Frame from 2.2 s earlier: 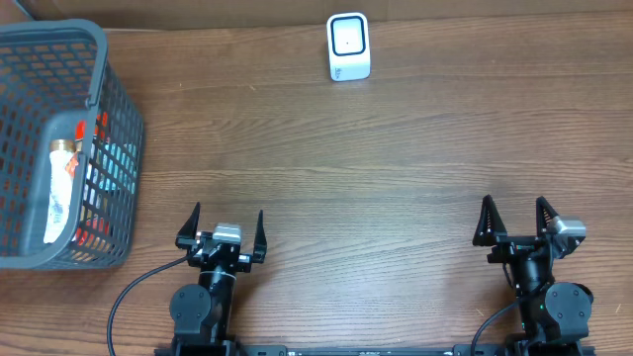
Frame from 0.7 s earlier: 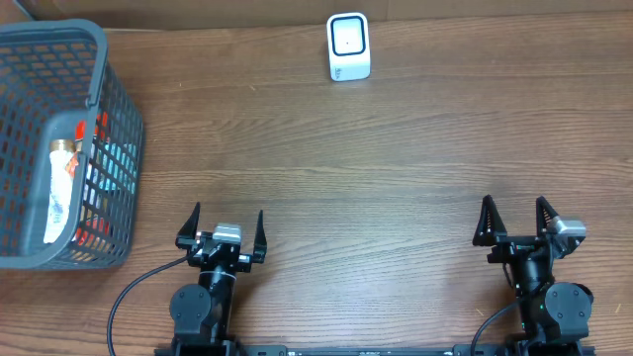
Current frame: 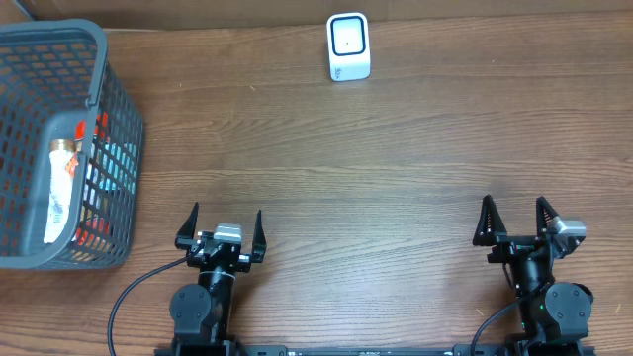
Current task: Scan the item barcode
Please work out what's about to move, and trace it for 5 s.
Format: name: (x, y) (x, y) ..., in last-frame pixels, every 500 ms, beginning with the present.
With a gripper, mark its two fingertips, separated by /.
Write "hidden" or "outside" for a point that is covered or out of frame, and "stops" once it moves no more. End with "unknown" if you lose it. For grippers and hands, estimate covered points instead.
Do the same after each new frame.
small orange and white pack: (74, 166) (74, 166) (74, 166) (74, 166) (74, 166) (74, 166) hidden hidden hidden (284, 169) (290, 174)
robot's left gripper: (201, 206)/(254, 212) (200, 206)/(254, 212) (182, 174)/(241, 179) (174, 60)/(234, 67) outside/(32, 88) (63, 179)/(88, 156) (98, 173)/(100, 172) (33, 100)/(35, 98) (242, 129)/(247, 128) (254, 168)/(298, 166) (51, 77)/(109, 45)
robot's right gripper: (487, 198)/(538, 199) (486, 199)/(536, 201) (494, 185)/(551, 185) (471, 138)/(525, 139) (447, 151)/(493, 153) (448, 159)/(496, 162) (449, 158)/(496, 161) (448, 157)/(496, 160) (448, 152)/(495, 155) (445, 153)/(492, 157) (445, 156)/(492, 160)

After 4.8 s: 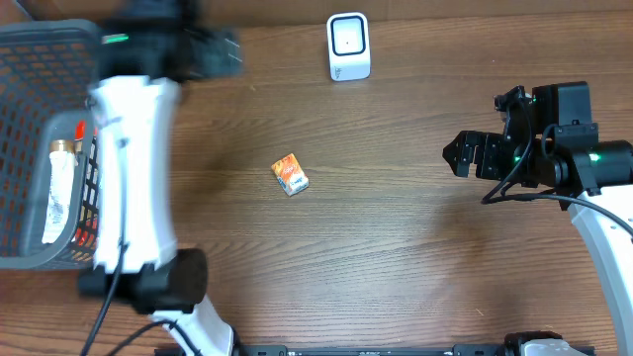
spaghetti packet with red ends: (91, 180) (91, 180) (91, 180) (91, 180) (91, 180) (74, 171) (85, 126) (192, 96) (341, 160) (338, 168) (338, 168)
robot's left gripper: (194, 82)/(249, 72) outside/(39, 105) (43, 178)/(82, 154) (53, 188)/(91, 169) (76, 198)/(105, 184) (89, 194)/(91, 193) (10, 108)/(13, 107) (236, 67)/(238, 67) (341, 164)/(342, 163) (311, 144)/(358, 142) (39, 108)/(93, 63)

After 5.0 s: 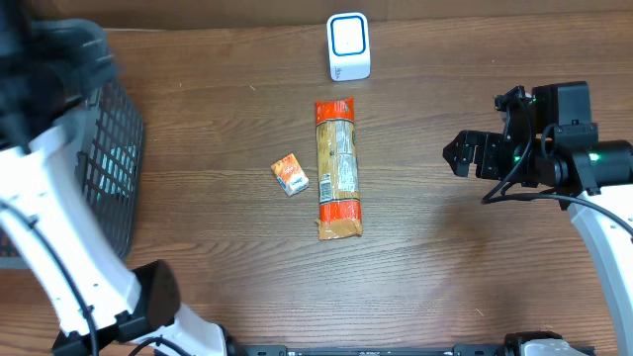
teal pouch: (114, 167) (114, 167) (114, 167) (98, 155) (110, 117) (273, 114) (386, 175) (377, 191) stops
robot's left gripper: (39, 108)/(93, 63) (12, 165)/(51, 128) (77, 185)/(110, 165) (118, 176)/(119, 176) (63, 110)/(63, 110) (303, 131)/(303, 131) (362, 181)/(392, 176) (261, 98)/(313, 86) (3, 134)/(47, 100) (41, 195)/(82, 174) (63, 203)/(64, 203)

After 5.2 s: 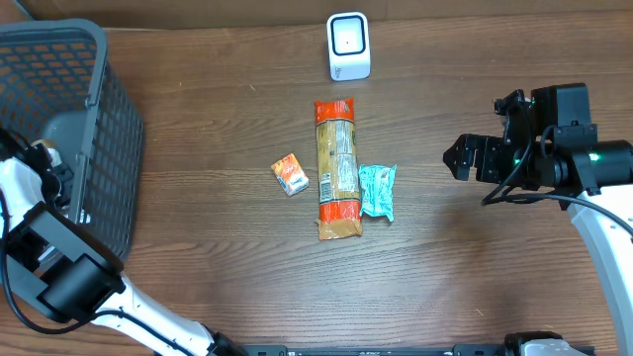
small orange and white pack: (290, 174) (290, 174) (291, 173) (295, 172) (299, 172) (304, 172) stops
teal pouch: (377, 191) (377, 191) (377, 191) (377, 191) (377, 191) (389, 196) (401, 188) stops
white tube with gold cap: (61, 184) (130, 117) (234, 118) (266, 174) (274, 175) (283, 175) stops
robot's left gripper: (68, 198)/(68, 198) (80, 71)/(80, 70) (267, 177)/(267, 177) (249, 199)/(275, 193) (214, 160)/(259, 147) stops
robot's right gripper: (446, 159)/(493, 164) (446, 157)/(493, 161) (446, 155)/(493, 160) (437, 155)/(482, 159) (374, 172)/(401, 179) (341, 197)/(370, 205) (399, 180)/(431, 189) (411, 168)/(441, 166) (411, 200)/(424, 200) (383, 210)/(390, 210) (414, 152)/(441, 142)

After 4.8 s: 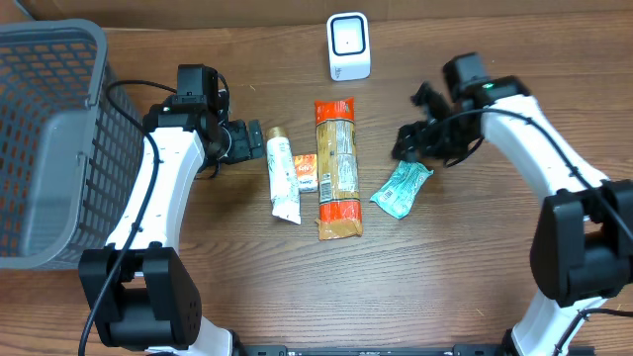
teal pouch: (402, 188) (401, 187) (400, 163) (399, 124) (408, 92) (384, 90) (356, 7) (354, 5) (354, 8) (431, 46) (508, 85)
robot's right gripper: (396, 157)/(427, 152) (406, 169)/(425, 158) (409, 186)/(417, 183) (405, 155)/(406, 155) (429, 94)/(430, 94) (405, 88)/(406, 88) (379, 8)/(380, 7) (363, 3)/(363, 2) (359, 9)/(360, 8) (370, 19)/(370, 18) (545, 67)/(547, 67)

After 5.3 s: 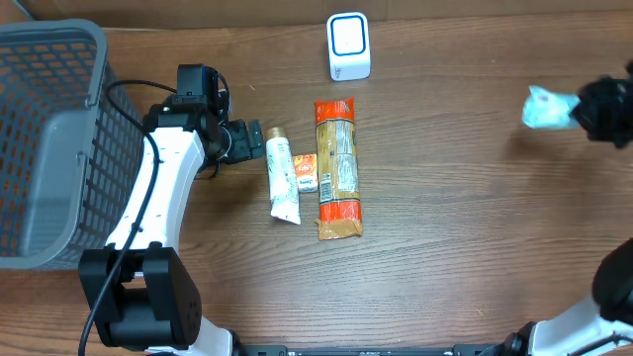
spaghetti packet with red ends: (338, 168) (338, 168) (338, 168) (338, 168) (338, 168) (327, 169) (337, 154) (367, 111) (376, 84) (361, 60) (345, 22)
teal pouch: (554, 108) (555, 122) (557, 136) (557, 136) (557, 136) (557, 136) (557, 136) (557, 136) hidden hidden (557, 136)
robot's right gripper: (574, 117)/(575, 118) (570, 132)/(582, 146) (547, 73)/(573, 101) (363, 127)/(391, 134) (337, 161)/(362, 166) (333, 166)/(338, 168) (335, 165)/(336, 165) (386, 84)/(387, 85) (392, 63)/(392, 63) (349, 40)/(351, 39) (349, 15)/(350, 13)

